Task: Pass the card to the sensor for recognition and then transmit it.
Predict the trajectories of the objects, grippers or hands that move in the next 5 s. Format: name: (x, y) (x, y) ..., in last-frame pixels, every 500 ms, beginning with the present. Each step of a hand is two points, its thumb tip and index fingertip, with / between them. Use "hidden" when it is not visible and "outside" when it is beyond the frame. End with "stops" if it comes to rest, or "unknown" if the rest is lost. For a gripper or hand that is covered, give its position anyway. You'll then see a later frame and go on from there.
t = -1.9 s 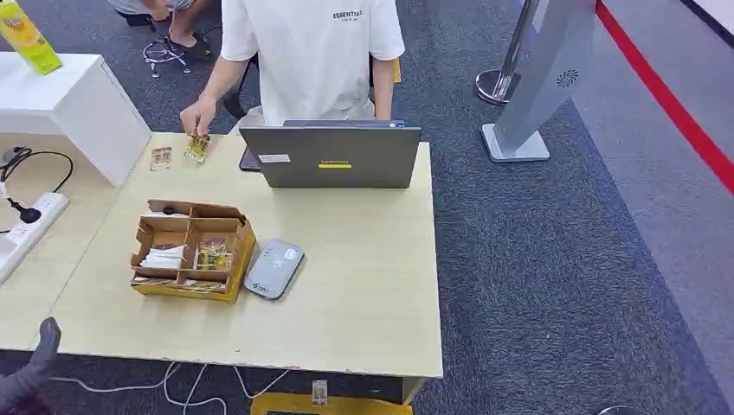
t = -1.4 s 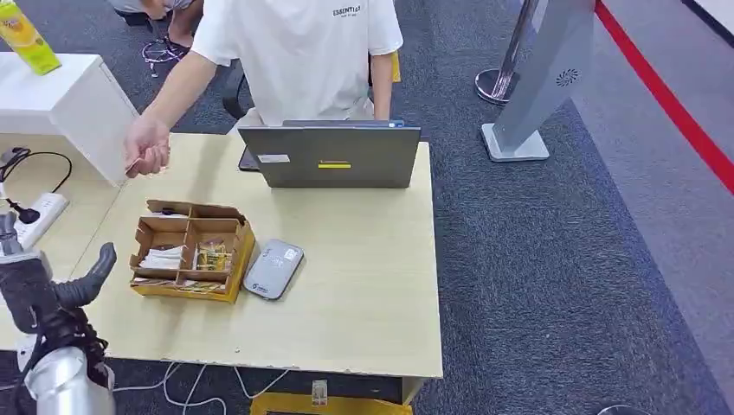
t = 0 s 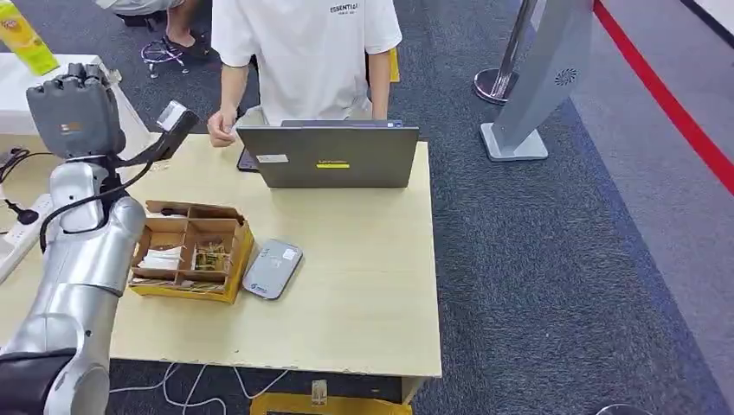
yellow printed card: hidden hidden (249, 173) (256, 194) (256, 240) hidden hidden hidden hidden (249, 156) hidden
left robot hand: (108, 89)/(96, 69) (177, 134)/(173, 115) (245, 179)/(249, 160) (252, 200)/(257, 181) (251, 246)/(256, 228) (253, 263)/(258, 246) (263, 251)/(269, 236) (275, 258)/(280, 244) (277, 229)/(280, 213) (245, 164)/(242, 142) (29, 52)/(9, 9)
human hand on the left: (227, 131)/(233, 141) (232, 135)/(234, 144) (237, 140)/(235, 147) (235, 138)/(233, 146) (235, 138)/(233, 146) (237, 140)/(236, 148) (238, 143)/(237, 152) (238, 143)/(237, 152) (209, 149)/(218, 157) (175, 146)/(182, 157) (112, 93)/(99, 112)

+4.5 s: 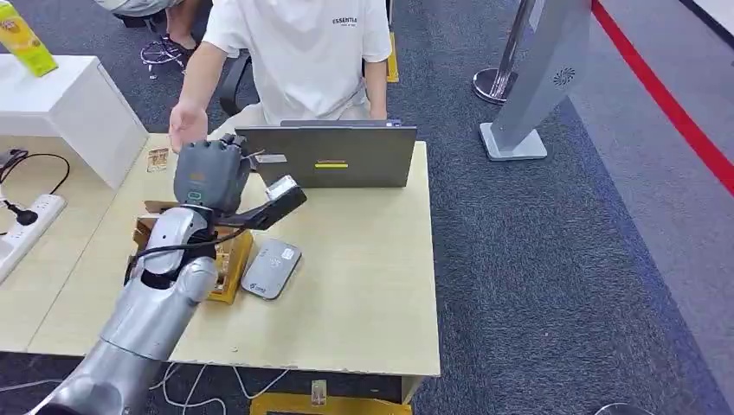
yellow printed card: (249, 156) hidden hidden (74, 95) (164, 146) (187, 166) (196, 174) stops
left robot hand: (245, 164)/(242, 142) (29, 52)/(9, 9) (36, 74)/(12, 14) (42, 94)/(15, 17) (63, 117)/(36, 28) (152, 195)/(147, 120) (203, 258)/(213, 196) (218, 306)/(233, 248) (214, 328)/(224, 265) (203, 319)/(208, 255) (192, 310)/(192, 246)
human hand on the left: (175, 146)/(182, 157) (112, 93)/(99, 112) (83, 88)/(73, 107) (79, 94)/(72, 112) (159, 140)/(151, 154) (181, 155)/(169, 166) (189, 163)/(177, 174) (191, 166)/(179, 175) (193, 165)/(183, 173) (195, 163)/(186, 174) (197, 162)/(189, 174)

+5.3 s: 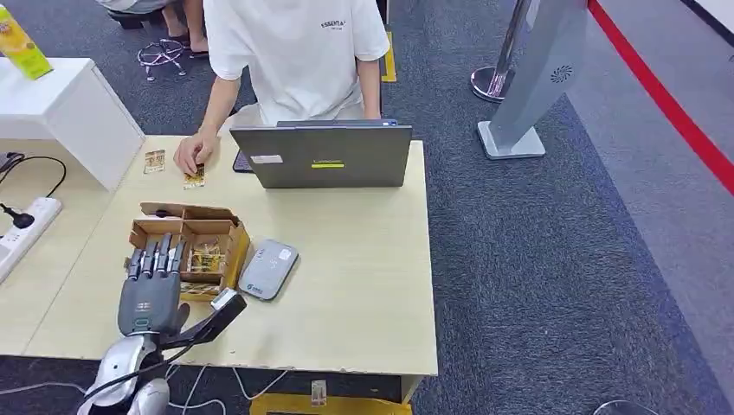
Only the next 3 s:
pale yellow printed card: (197, 285) (196, 285) (195, 285) (198, 270) (201, 255) (179, 179) (162, 125)
left robot hand: (186, 305)/(182, 241) (185, 296)/(183, 256) (185, 288)/(185, 271) (184, 278)/(183, 262) (184, 269)/(182, 253) (163, 197)/(158, 181) (147, 144)/(141, 128)
human hand on the left: (198, 162)/(192, 174) (198, 162)/(192, 174) (198, 162)/(193, 174) (198, 162)/(192, 174) (197, 162)/(192, 174) (182, 147)/(187, 167) (171, 135)/(183, 162)

